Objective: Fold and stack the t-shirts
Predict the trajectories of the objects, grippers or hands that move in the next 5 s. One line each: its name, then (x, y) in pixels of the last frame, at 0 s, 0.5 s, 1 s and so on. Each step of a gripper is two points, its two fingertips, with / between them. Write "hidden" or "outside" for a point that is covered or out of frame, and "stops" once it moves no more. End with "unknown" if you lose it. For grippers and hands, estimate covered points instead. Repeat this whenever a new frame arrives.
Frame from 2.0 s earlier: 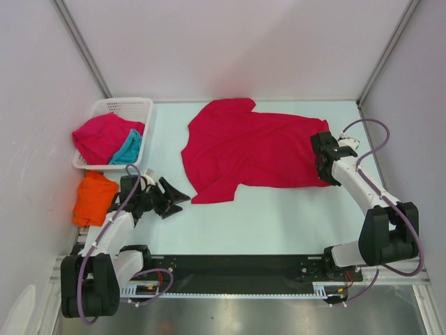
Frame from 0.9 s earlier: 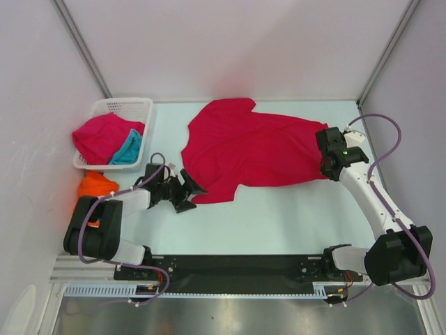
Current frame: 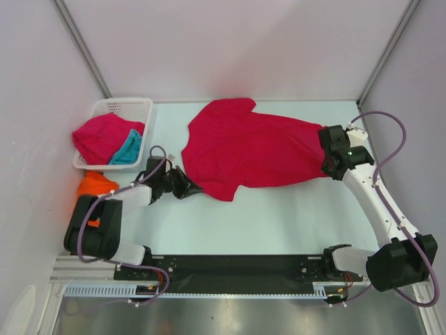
red t-shirt: (248, 148) (248, 151) (247, 156) (247, 156) (247, 153) (248, 151) (248, 151) (248, 151) (246, 152) (241, 154) (235, 156)
robot's left gripper: (202, 189)/(202, 189) (186, 176)/(186, 176) (179, 173)/(179, 173) (180, 175)/(180, 175) (183, 137)/(183, 137) (184, 145)/(188, 135) (180, 159)/(188, 145) (175, 174)/(186, 163) (178, 170)/(179, 169) (168, 168)/(168, 168) (162, 183)/(166, 179)
robot's right gripper: (336, 173)/(336, 173) (328, 193)/(328, 193) (325, 200)/(325, 200) (324, 199)/(324, 199) (324, 174)/(324, 174) (322, 172)/(322, 172) (317, 165)/(328, 167) (297, 178)/(308, 179) (302, 178)/(314, 180) (304, 180)/(316, 182) (302, 185)/(315, 187)

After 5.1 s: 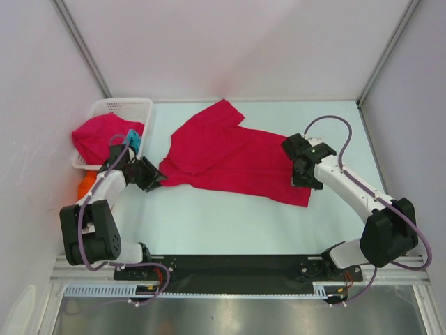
robot's left gripper: (162, 185)/(167, 178) (158, 176)/(169, 163) (191, 170)/(204, 161) (180, 177)/(193, 172) (184, 178)/(195, 173) (187, 171)/(197, 167) (194, 173)/(195, 173) (194, 168)/(194, 168) (196, 151)/(196, 151) (186, 156)/(202, 150) (188, 143)/(202, 133)
robot's right gripper: (302, 186)/(315, 187) (281, 181)/(295, 182) (264, 183)/(278, 182) (269, 186)/(282, 185) (270, 186)/(284, 186) (270, 186)/(284, 186) (271, 186)/(284, 186) (271, 186)/(285, 186) (272, 187)/(285, 186) (274, 188)/(287, 188) (286, 153)/(297, 160)

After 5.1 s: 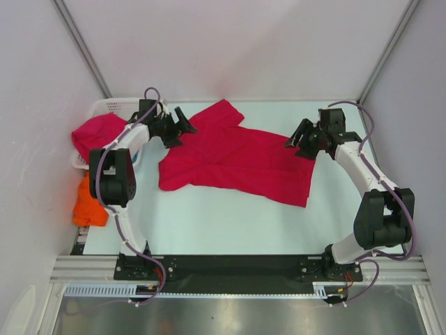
red t-shirt: (233, 156) (233, 156) (234, 156) (233, 158) (229, 166) (226, 171) (226, 171) (226, 171) (226, 171) (229, 171) (231, 170)
robot's left gripper: (183, 143)/(198, 132) (163, 165)/(182, 154) (164, 185)/(184, 175) (178, 191)/(178, 191) (172, 200)/(172, 200) (163, 201)/(182, 188) (170, 182)/(188, 170) stops
robot's right gripper: (284, 146)/(295, 153) (272, 153)/(283, 159) (270, 160)/(282, 164) (274, 159)/(286, 164) (276, 161)/(290, 165) (286, 163)/(301, 168) (299, 134)/(313, 140) (299, 143)/(313, 147) (301, 147)/(302, 148) (306, 148)/(306, 148) (308, 142)/(320, 146)

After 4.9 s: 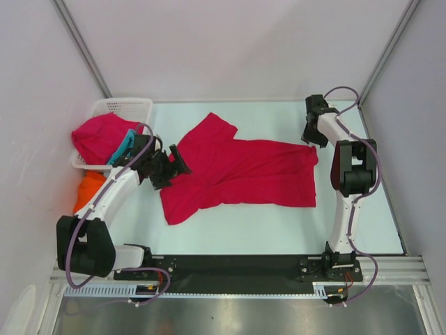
red t-shirt: (231, 170) (231, 170) (231, 170) (231, 170) (231, 170) (231, 170) (231, 171) (233, 175) (234, 180) (236, 184) (236, 184)
robot's left gripper: (172, 184)/(191, 172) (184, 133)/(202, 123) (194, 121)/(206, 110) (186, 126)/(200, 115) (185, 132)/(197, 123) (195, 132)/(195, 132) (192, 133)/(192, 133) (189, 140)/(189, 140) (181, 158)/(181, 158) (177, 177)/(177, 177) (167, 180)/(186, 173)
robot's right gripper: (310, 143)/(321, 147) (282, 142)/(297, 144) (244, 189)/(261, 186) (254, 204)/(272, 201) (252, 201)/(271, 198) (251, 202)/(269, 199) (251, 208)/(269, 204) (250, 208)/(267, 204) (248, 212)/(265, 208) (253, 219)/(270, 214) (253, 220)/(270, 215)

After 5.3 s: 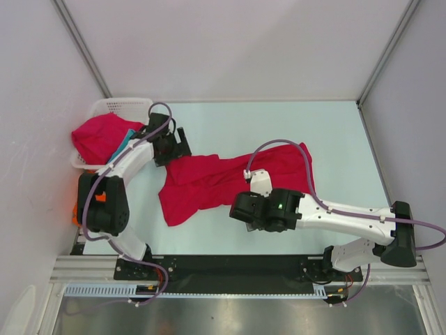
robot's left gripper: (170, 163)/(190, 155) (176, 164)/(195, 157) (178, 162)/(197, 155) (186, 155)/(193, 152) (191, 155)/(191, 155) (186, 158)/(195, 154) (189, 158)/(194, 156) (191, 161)/(191, 161) (189, 155)/(189, 155) (185, 171)/(185, 171) (180, 196)/(180, 196)
robot's right gripper: (253, 220)/(270, 215) (256, 219)/(273, 215) (257, 218)/(274, 214) (257, 216)/(274, 212) (258, 217)/(275, 213) (259, 217)/(276, 213) (259, 217)/(276, 213) (259, 217)/(275, 213) (259, 218)/(275, 214) (273, 199)/(290, 198) (291, 165)/(309, 167)

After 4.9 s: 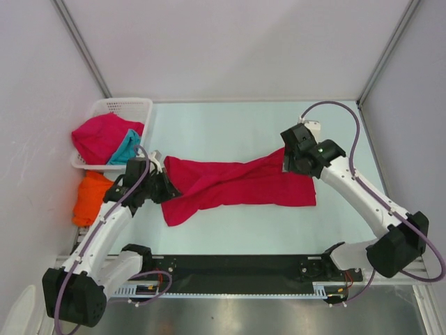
robot's left gripper: (180, 194)/(180, 194) (171, 203)/(188, 196) (169, 204)/(188, 197) (170, 205)/(188, 198) (170, 206)/(189, 198) (170, 206)/(188, 199) (171, 206)/(189, 199) (172, 206)/(190, 200) (172, 204)/(190, 198) (175, 205)/(193, 198) (170, 205)/(189, 196)
robot's right gripper: (291, 167)/(309, 169) (289, 148)/(305, 151) (290, 140)/(304, 144) (291, 142)/(305, 145) (293, 146)/(299, 147) (294, 146)/(294, 146) (307, 140)/(307, 140) (304, 170)/(304, 170) (307, 184)/(320, 187) (300, 181)/(314, 183) (294, 177)/(309, 179)

